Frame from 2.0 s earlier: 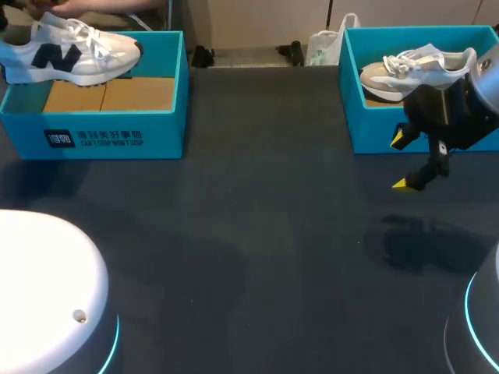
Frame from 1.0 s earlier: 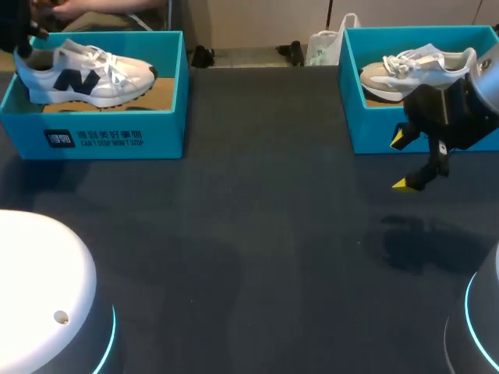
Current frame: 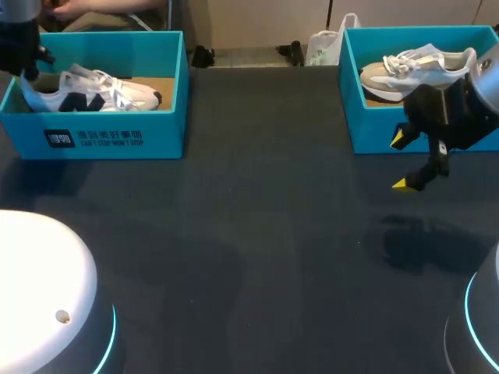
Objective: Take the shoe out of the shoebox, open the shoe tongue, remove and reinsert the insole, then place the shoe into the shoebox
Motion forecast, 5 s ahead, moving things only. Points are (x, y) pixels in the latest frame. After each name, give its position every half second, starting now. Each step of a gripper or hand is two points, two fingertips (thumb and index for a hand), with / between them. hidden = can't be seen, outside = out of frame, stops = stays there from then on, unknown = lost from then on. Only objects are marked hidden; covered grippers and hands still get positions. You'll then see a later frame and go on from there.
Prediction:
white sneaker with black logo: (90, 96) (94, 103) (94, 107) (95, 111) stops
human hand: (53, 10)/(57, 18) (55, 10)/(57, 17) (54, 10)/(57, 17) (53, 10)/(56, 17) (52, 9)/(54, 16) (49, 8)/(49, 14) (47, 7)/(44, 12) stops
robot's left gripper: (28, 86)/(24, 85) (32, 95)/(28, 93) (36, 105)/(32, 104) (38, 110)/(34, 109) (43, 112)/(27, 106) (47, 106)/(22, 97) (48, 93)/(20, 86) (36, 67)/(7, 64) (20, 50)/outside (21, 38)/outside (24, 41)/outside
robot's right gripper: (398, 189)/(395, 151) (398, 189)/(395, 151) (398, 189)/(395, 151) (398, 189)/(395, 151) (398, 189)/(395, 151) (398, 189)/(395, 151) (398, 189)/(395, 151) (398, 188)/(396, 151) (404, 148)/(419, 124) (424, 87)/(455, 76) (433, 53)/(473, 48)

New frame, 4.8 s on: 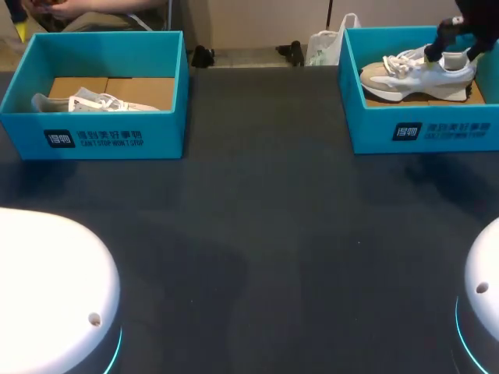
human hand: (44, 7)/(41, 11) (46, 7)/(45, 12) (47, 8)/(49, 14) (49, 8)/(53, 15) (51, 9)/(55, 16) (53, 10)/(57, 17) stops
robot's right gripper: (429, 65)/(467, 58) (444, 39)/(485, 37) (453, 32)/(493, 33) (455, 33)/(494, 34) (455, 33)/(494, 34) (464, 35)/outside (464, 44)/outside (460, 52)/(494, 50) (462, 56)/(482, 54) (463, 63)/(480, 61) (467, 68)/(477, 66)

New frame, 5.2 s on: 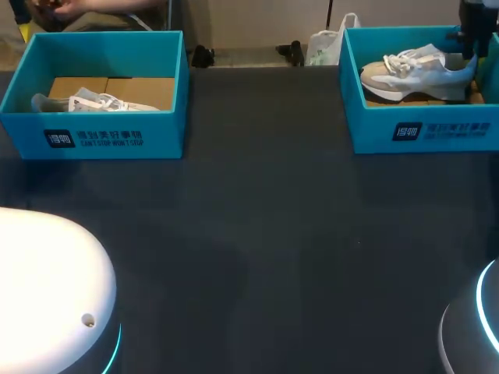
white and beige sneaker: (420, 75) (427, 56) (435, 36) (440, 19) (439, 9) (438, 7) (430, 13) (409, 18) (383, 34) (354, 56) (321, 90)
robot's right gripper: (471, 68)/(475, 67) (477, 61)/(481, 61) (493, 33)/(497, 32) outside outside outside outside outside (449, 14)/(454, 13) (424, 43)/(429, 43) (394, 77)/(399, 77)

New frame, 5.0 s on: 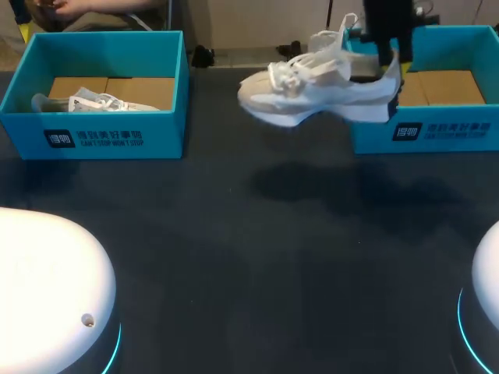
white and beige sneaker: (321, 90) (284, 131) (253, 168) (250, 178) (252, 184) (252, 198) (256, 216) (258, 224) stops
human hand: (55, 10)/(59, 17) (55, 10)/(59, 17) (55, 10)/(59, 17) (55, 10)/(58, 17) (55, 10)/(58, 17) (55, 10)/(58, 17) (52, 8)/(50, 14) (50, 6)/(45, 12) (50, 7)/(45, 13) (52, 7)/(50, 15) (53, 8)/(54, 16)
robot's right gripper: (394, 77)/(399, 77) (359, 119)/(364, 119) (327, 157)/(332, 156) (328, 166)/(333, 165) (328, 167)/(333, 166) (321, 188)/(325, 188) (325, 208)/(329, 207) (321, 214)/(327, 214) (296, 195)/(335, 191) (285, 191)/(326, 172) (278, 194)/(314, 169)

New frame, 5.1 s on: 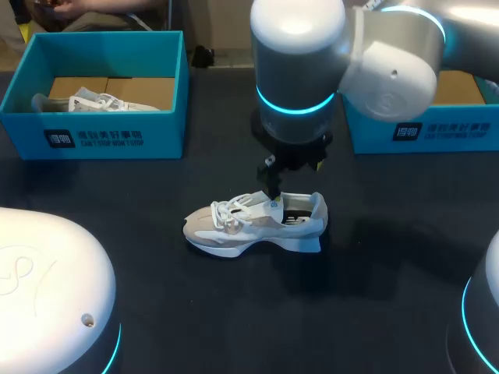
robot's right gripper: (278, 198)/(311, 170) (290, 206)/(306, 167) (326, 207)/(320, 165) (354, 212)/(342, 171) (359, 212)/(347, 172) (363, 219)/(353, 179) (373, 233)/(369, 196) (377, 238)/(375, 203) (376, 235)/(374, 202) stops

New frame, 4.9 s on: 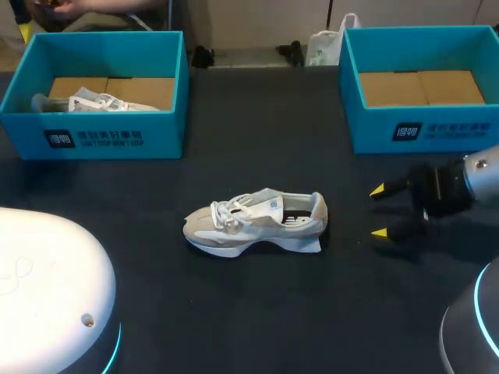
human hand: (54, 9)/(56, 16) (54, 9)/(56, 16) (54, 9)/(56, 16) (53, 8)/(53, 15) (49, 6)/(45, 12) (48, 6)/(41, 10) (51, 7)/(45, 12) (52, 8)/(51, 14) stops
robot's left gripper: (24, 41)/outside (24, 41)/outside (24, 41)/outside (24, 41)/outside (24, 41)/outside (24, 41)/outside (24, 41)/outside (24, 41)/outside (33, 41)/outside (53, 44)/(8, 58) (87, 49)/(44, 67)
robot's right gripper: (374, 234)/(373, 200) (367, 241)/(366, 207) (348, 242)/(348, 208) (330, 242)/(331, 208) (318, 240)/(318, 207) (308, 240)/(308, 207) (302, 244)/(302, 212) stops

